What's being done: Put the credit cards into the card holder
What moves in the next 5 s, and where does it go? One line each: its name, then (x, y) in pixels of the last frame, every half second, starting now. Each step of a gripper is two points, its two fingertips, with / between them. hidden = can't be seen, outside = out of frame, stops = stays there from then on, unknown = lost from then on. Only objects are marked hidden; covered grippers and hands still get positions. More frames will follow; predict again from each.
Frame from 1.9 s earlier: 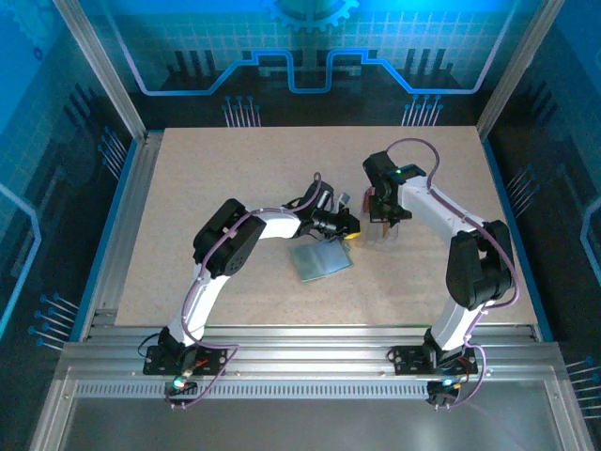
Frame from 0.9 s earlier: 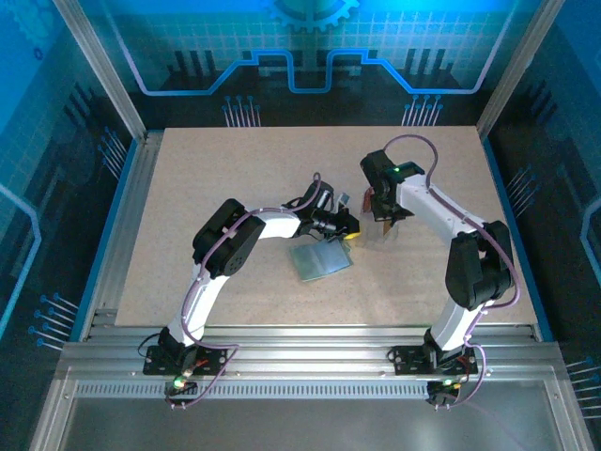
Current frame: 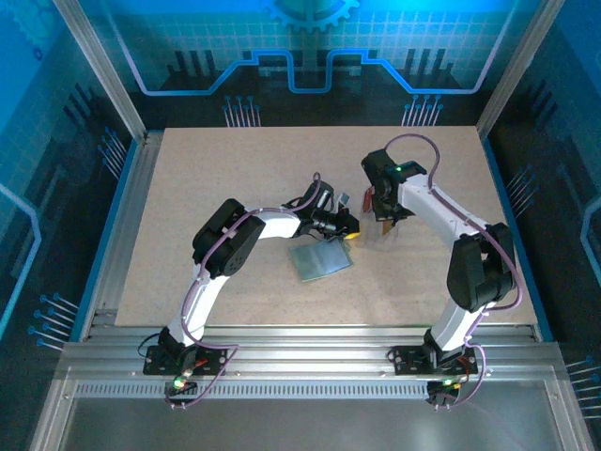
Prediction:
gold credit card: (387, 220) (387, 220) (388, 221) (388, 221) (388, 222) (381, 219) (353, 220) (326, 231) (318, 242) (316, 246) (316, 248)
robot's left gripper: (358, 233)/(359, 232) (358, 233)/(359, 232) (358, 233)/(359, 232) (358, 233)/(358, 232) (356, 234)/(357, 233) (355, 225)/(356, 224) (322, 243)/(325, 242) (305, 260)/(308, 259) (294, 262)/(297, 261) stops
robot's right gripper: (395, 214)/(397, 214) (395, 215)/(398, 215) (396, 214)/(398, 214) (394, 213)/(394, 213) (393, 211)/(393, 211) (387, 206)/(387, 206) (358, 215)/(358, 215) (332, 228)/(332, 228) (326, 238)/(326, 238) (322, 243)/(322, 243) (322, 245)/(322, 245)

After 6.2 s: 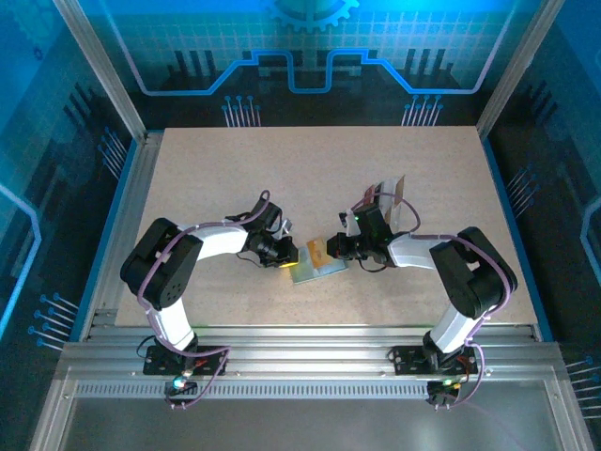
robot's right gripper: (326, 249)/(326, 249) (323, 248)/(323, 248) (325, 254)/(325, 254) (325, 257)/(325, 257) (328, 264)/(328, 264) (326, 264)/(326, 264) (324, 259)/(324, 259) stops

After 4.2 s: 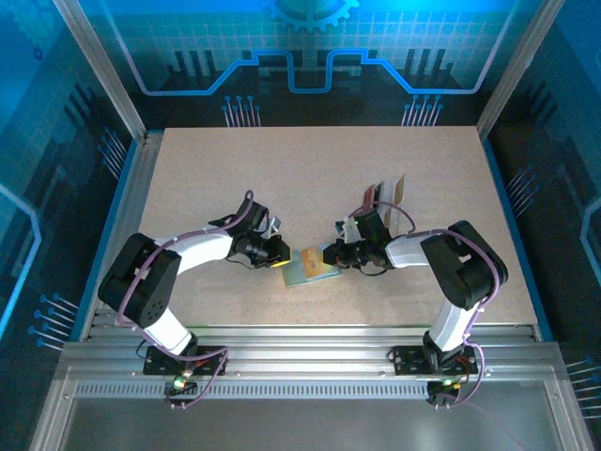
gold credit card: (316, 261) (316, 262) (316, 263) (315, 264) (312, 265) (310, 267) (310, 267) (308, 267) (302, 270) (298, 272) (294, 275)
green card holder with clear sleeves: (311, 265) (311, 265) (311, 265) (311, 265) (308, 267) (306, 268) (305, 269) (305, 269) (304, 272) (303, 273) (301, 277)
robot's left gripper: (286, 260)/(289, 259) (286, 266)/(288, 265) (286, 267)/(288, 266) (286, 267)/(288, 266) (283, 267)/(286, 266) (282, 268)/(284, 266) (281, 268)/(283, 267) stops
robot's right gripper: (321, 260)/(321, 260) (321, 261)/(321, 261) (320, 262)/(320, 262) (319, 263)/(319, 263) (317, 265)/(317, 265) (315, 267)/(315, 267) (316, 268)/(316, 268) (316, 266)/(316, 266) (311, 269)/(311, 269) (308, 270)/(308, 270) (303, 272)/(303, 272)

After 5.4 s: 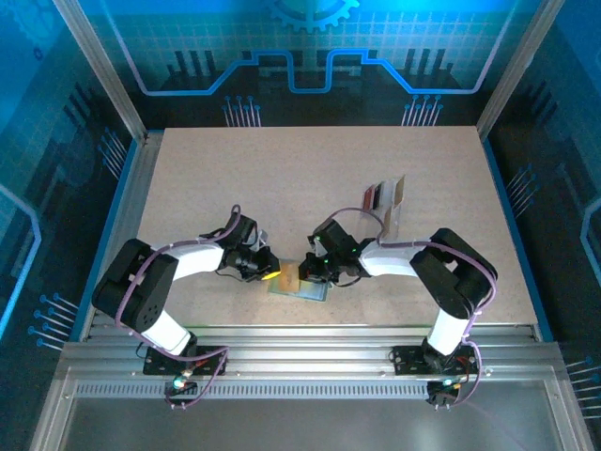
green card holder with clear sleeves: (300, 279) (299, 278) (294, 268) (295, 269) (296, 270) (297, 271) stops
robot's right gripper: (300, 277)/(300, 277) (299, 275)/(299, 275) (298, 263)/(298, 263) (299, 268)/(299, 268) (294, 268)/(294, 268) (291, 272)/(295, 272) (296, 264)/(304, 262) (308, 259)/(317, 255) (309, 260)/(318, 256) (312, 259)/(313, 259) (314, 259)/(314, 259)

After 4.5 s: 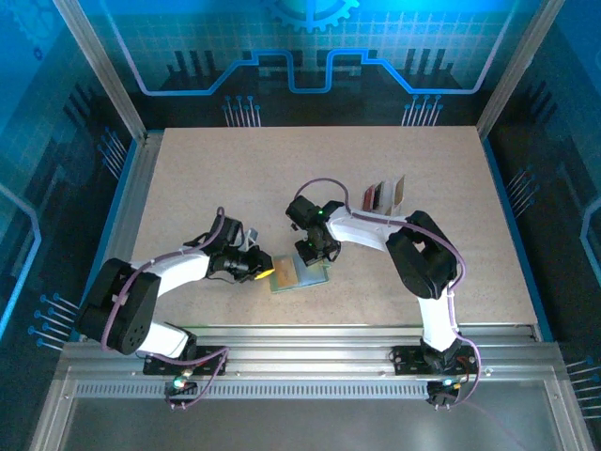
robot's right gripper: (312, 259)/(313, 258) (314, 259)/(314, 259) (310, 255)/(310, 255) (302, 253)/(304, 252) (288, 259)/(297, 254) (291, 266)/(305, 261) (293, 268)/(312, 260) (297, 270)/(317, 262) (309, 263)/(332, 250) (307, 260)/(322, 253) (312, 258)/(324, 252)

